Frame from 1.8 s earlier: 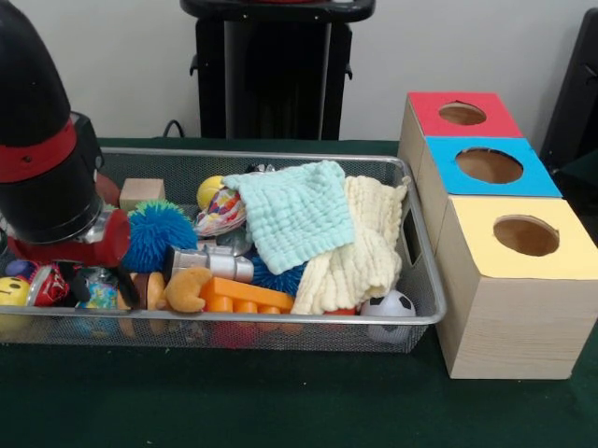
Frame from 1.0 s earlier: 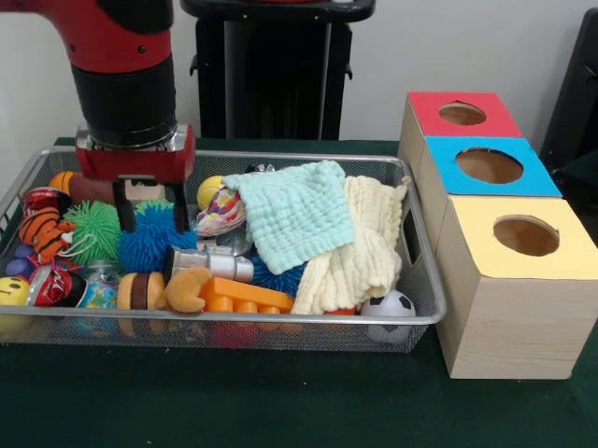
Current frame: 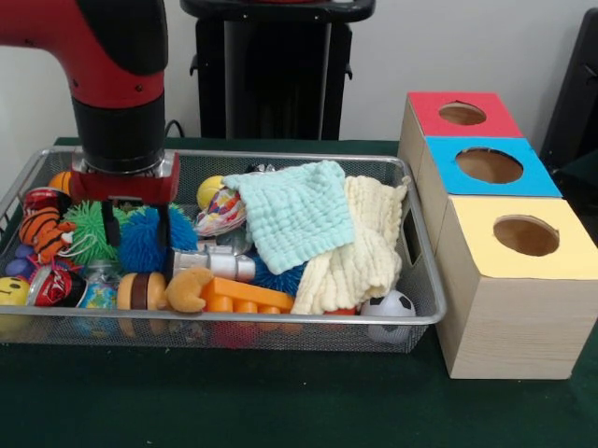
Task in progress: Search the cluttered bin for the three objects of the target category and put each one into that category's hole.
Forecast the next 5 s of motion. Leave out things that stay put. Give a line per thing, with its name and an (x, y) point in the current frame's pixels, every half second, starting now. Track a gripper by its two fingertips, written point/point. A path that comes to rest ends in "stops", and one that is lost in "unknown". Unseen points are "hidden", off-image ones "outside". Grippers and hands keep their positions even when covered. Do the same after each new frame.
blue spiky ball with eyes: (156, 240) (153, 248) (153, 250) (151, 250) (137, 246) (135, 245) (132, 245) (128, 241) stops
green spiky ball: (94, 232) (92, 235) (92, 236) (91, 236) (82, 231) (80, 230) (81, 229) (84, 229) (93, 231) stops
toy tiger: (46, 233) (46, 233) (46, 233) (46, 233) (43, 231) (43, 231) (43, 231) (40, 231) (33, 235) stops
toy hamburger: (142, 301) (138, 303) (137, 303) (135, 303) (118, 301) (115, 301) (115, 301) (115, 301) (123, 299) stops
red soda can: (56, 287) (54, 287) (54, 287) (53, 286) (40, 284) stops
globe ball: (97, 308) (92, 309) (91, 309) (89, 309) (72, 307) stops
gripper: (152, 248)/(115, 247) (151, 281)/(115, 280) (154, 289)/(119, 288) (152, 289)/(118, 288) (134, 285)/(99, 283) (130, 283)/(95, 281) (129, 283)/(95, 282) (116, 273)/(81, 273) (36, 263)/outside (26, 268)/outside (28, 270)/outside

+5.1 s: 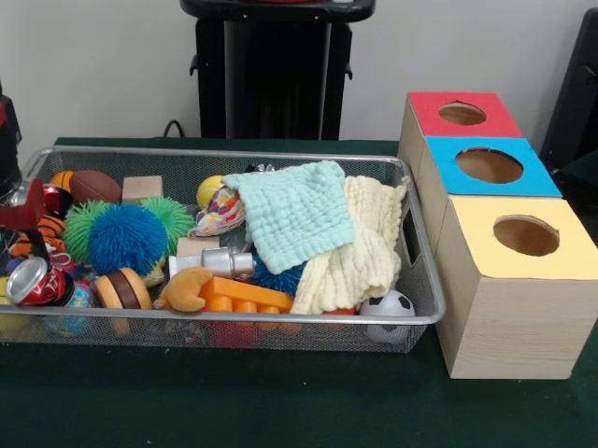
blue spiky ball with eyes: (127, 240) (135, 241) (150, 243) (162, 245) (201, 237) (227, 222) (240, 215) (240, 215) (205, 223) (178, 231) (167, 232)
toy tiger: (37, 236) (59, 239) (74, 248) (85, 254) (94, 255) (88, 262) (84, 266) (84, 266) (84, 266) stops
toy hamburger: (123, 299) (138, 299) (172, 298) (205, 297) (210, 298) (197, 301) (192, 302) (192, 302) (189, 302) (177, 302) (165, 302)
red soda can: (41, 283) (43, 283) (53, 289) (71, 300) (93, 303) (84, 303) (77, 302) (77, 302) (76, 302) (69, 301) (62, 300)
globe ball: (71, 309) (77, 309) (98, 310) (128, 310) (149, 310) (140, 307) (135, 306) (135, 306) (133, 306) (124, 305) (114, 303)
silver toy robot: (212, 265) (217, 264) (233, 260) (254, 253) (267, 250) (266, 253) (264, 254) (264, 253) (262, 253) (250, 256) (245, 256)
brown plush toy: (186, 289) (190, 289) (207, 290) (243, 291) (272, 293) stops
orange toy brick: (247, 301) (249, 299) (260, 297) (282, 290) (300, 286) stops
mint cloth: (295, 213) (296, 213) (300, 211) (306, 204) (314, 199) (324, 202) (342, 203) (360, 202) (352, 198) (326, 191) (321, 188)
cream cloth: (355, 245) (355, 245) (357, 245) (362, 244) (367, 243) (369, 243) (375, 241) (384, 238) (381, 234) (366, 225) (359, 221)
polka dot cloth: (222, 212) (222, 212) (224, 212) (228, 210) (237, 203) hidden hidden (244, 189) (244, 187) (224, 187) (213, 189)
multicolored spiky caterpillar: (51, 270) (60, 270) (84, 273) (119, 276) (144, 274) (160, 269) (166, 267) (166, 267) (164, 269) (159, 272) (156, 274)
baseball: hidden hidden hidden hidden hidden hidden hidden (300, 211) (286, 215) (262, 219) (250, 222)
gripper: (30, 269)/outside (73, 261)/(38, 263) (114, 283)/(79, 284) (149, 290)/(115, 286) (209, 262)/(180, 254) (256, 232)/(228, 223) (304, 225)/(277, 217) (378, 215)/(351, 206) (361, 227)/(334, 216) (308, 237)/(285, 224) (298, 243)/(273, 234)

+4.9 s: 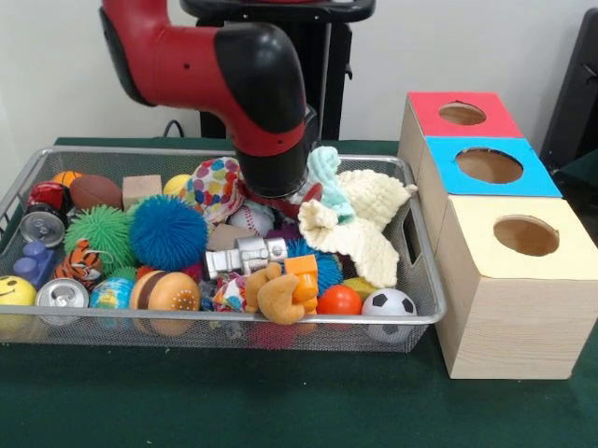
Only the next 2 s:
blue spiky ball with eyes: (168, 232) (160, 233) (147, 237) (139, 240) (135, 241)
green spiky ball: (156, 227) (153, 226) (150, 225) (146, 223) (144, 223)
silver toy robot: (246, 257) (244, 256) (241, 254) (241, 248) (241, 244)
mint cloth: (321, 189) (317, 185) (308, 181) (294, 175) (283, 170)
cream cloth: (360, 221) (357, 220) (352, 217) (346, 212) (339, 206)
polka dot cloth: (214, 189) (207, 189) (198, 189) (191, 190) (185, 190)
baseball: (251, 221) (244, 226) (232, 231) (222, 237) (219, 239)
gripper: (299, 243)/(275, 232) (298, 243)/(272, 234) (282, 245)/(255, 237) (276, 243)/(247, 241) (269, 240)/(240, 241)

